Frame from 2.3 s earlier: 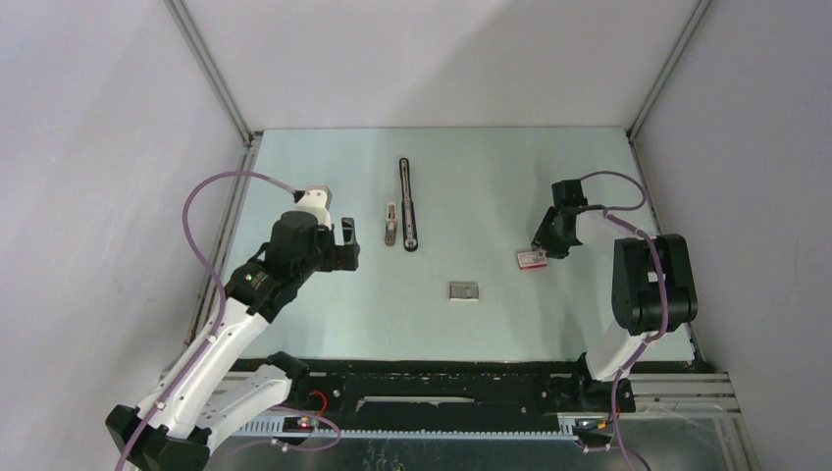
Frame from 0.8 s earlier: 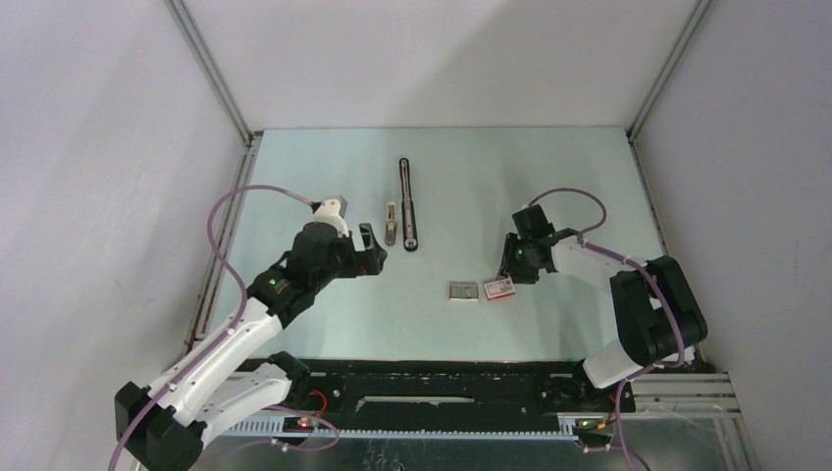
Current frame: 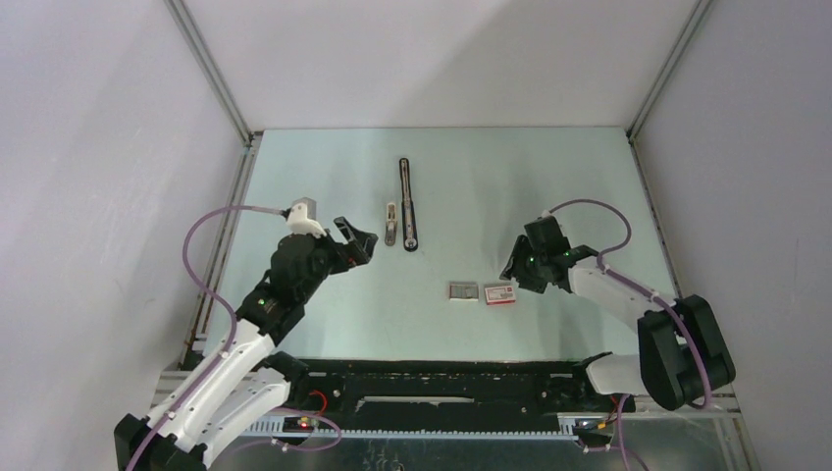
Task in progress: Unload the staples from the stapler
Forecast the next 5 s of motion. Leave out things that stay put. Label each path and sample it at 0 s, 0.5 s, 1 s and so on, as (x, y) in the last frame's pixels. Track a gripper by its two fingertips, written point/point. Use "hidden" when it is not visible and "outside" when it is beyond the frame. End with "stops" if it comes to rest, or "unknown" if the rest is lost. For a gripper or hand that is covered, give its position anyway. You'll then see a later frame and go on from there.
robot's left gripper: (344, 243)/(374, 235) (369, 250)/(397, 245) (382, 253)/(409, 251) (383, 253)/(410, 252) (384, 255)/(411, 254) (407, 268)/(432, 270) (421, 278)/(443, 279) stops
robot's right gripper: (503, 276)/(520, 284) (504, 288)/(524, 293) (493, 310)/(503, 310) (489, 303)/(496, 303) (485, 303)/(493, 303) (508, 282)/(523, 286) (509, 284)/(527, 290) (499, 272)/(520, 275) (495, 274)/(514, 275) stops

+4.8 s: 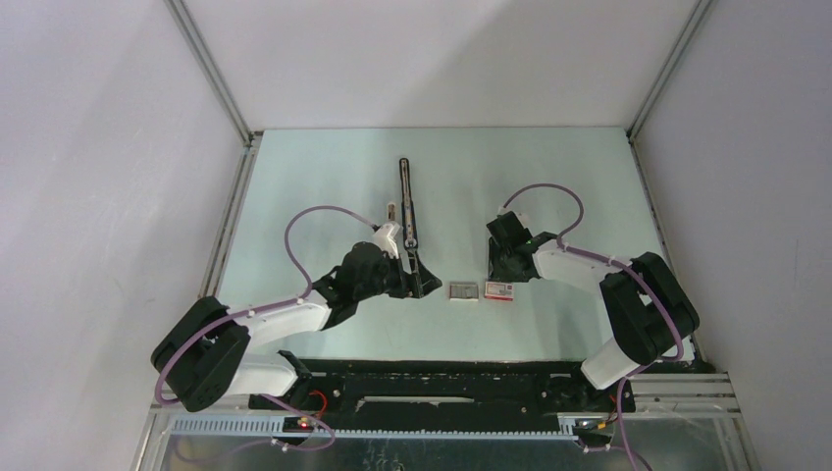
robot's left gripper: (418, 280)/(440, 282) (418, 280)/(440, 282) (418, 280)/(440, 282) (413, 281)/(436, 282) (415, 288)/(437, 289) (428, 284)/(442, 286) (424, 275)/(424, 275) (430, 284)/(430, 284) (436, 287)/(440, 287) (432, 265)/(446, 273) (420, 234)/(449, 255)
robot's right gripper: (494, 277)/(509, 278) (493, 278)/(508, 279) (496, 268)/(515, 269) (531, 257)/(552, 267) (532, 279)/(548, 288) (542, 291)/(545, 292) (548, 280)/(548, 280) (540, 290)/(540, 290) (535, 288)/(535, 288) (529, 284)/(529, 284) (527, 285)/(527, 285)

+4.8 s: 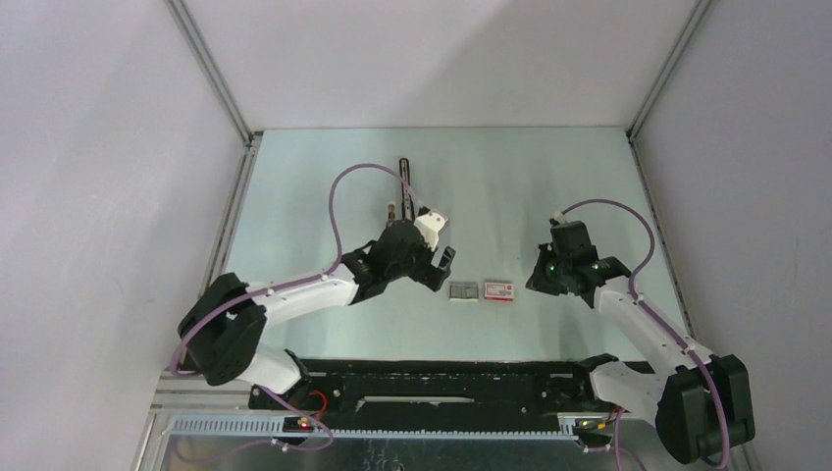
robot's left gripper: (420, 251)/(448, 271) (421, 225)/(447, 251) (410, 218)/(436, 245) (440, 252)/(447, 288) (449, 268)/(451, 302) (452, 272)/(454, 305) (456, 278)/(457, 304) (457, 280)/(458, 301) stops

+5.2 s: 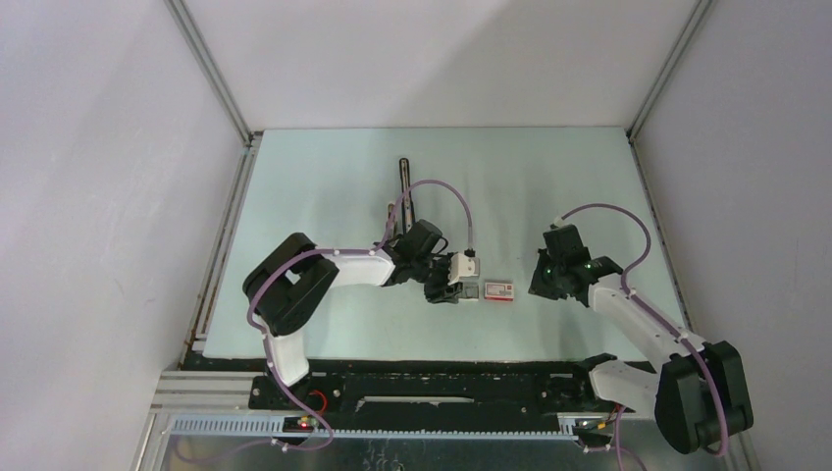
red and white staple box sleeve: (499, 290) (499, 290) (499, 290) (499, 290) (498, 290) (494, 290) (491, 291) (487, 291) (481, 291) stops
robot's left gripper: (458, 286)/(458, 302) (458, 288)/(458, 301) (458, 288)/(458, 301) (458, 289)/(458, 301) (458, 289)/(458, 301) (459, 289)/(458, 301) (459, 289)/(458, 301) (459, 288)/(459, 300) (459, 288)/(459, 300) (450, 283)/(451, 305) (425, 255)/(441, 284)
robot's right gripper: (531, 291)/(531, 291) (527, 297)/(527, 297) (525, 295)/(525, 295) (521, 289)/(521, 289) (516, 288)/(516, 288) (509, 286)/(509, 286) (505, 284)/(505, 284) (502, 287)/(502, 287) (495, 288)/(495, 288) (504, 282)/(504, 282) (511, 280)/(511, 280)

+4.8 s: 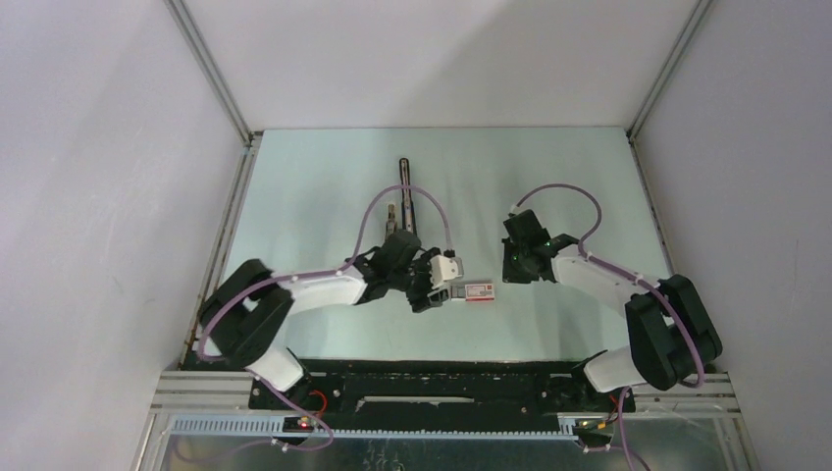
robot's left gripper: (438, 278)/(442, 304) (383, 228)/(417, 243) (359, 236)/(373, 235) (407, 281)/(407, 281) (436, 292)/(436, 292) (451, 293)/(451, 293) (452, 294)/(452, 294) (455, 294)/(455, 294) (453, 293)/(453, 293) (430, 272)/(430, 272) (382, 236)/(390, 235)
robot's right gripper: (507, 279)/(507, 279) (510, 282)/(510, 282) (508, 282)/(508, 282) (504, 287)/(504, 287) (501, 290)/(501, 290) (496, 290)/(496, 290) (490, 291)/(490, 291) (486, 291)/(486, 291) (494, 290)/(494, 290) (506, 281)/(506, 281) (500, 262)/(506, 262)

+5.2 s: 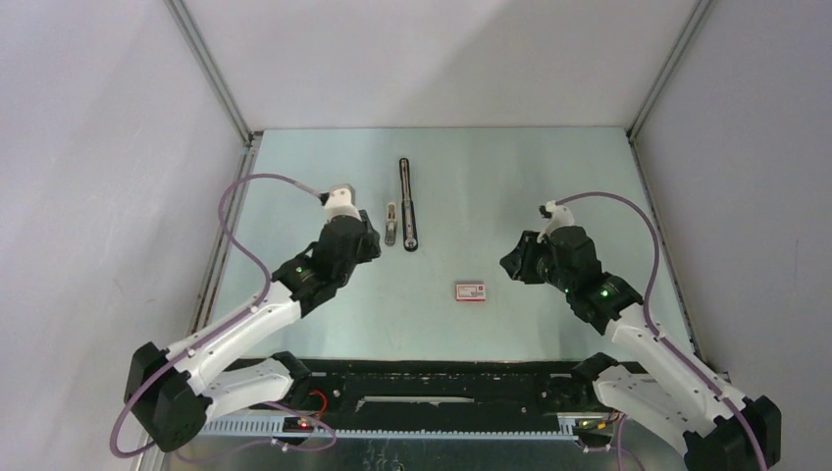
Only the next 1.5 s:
robot's left gripper: (366, 236)/(377, 234) (332, 252)/(362, 243) (308, 259)/(344, 247) (297, 260)/(332, 246)
robot's right gripper: (503, 260)/(513, 260) (517, 255)/(540, 259) (529, 257)/(561, 264) (537, 255)/(568, 261)

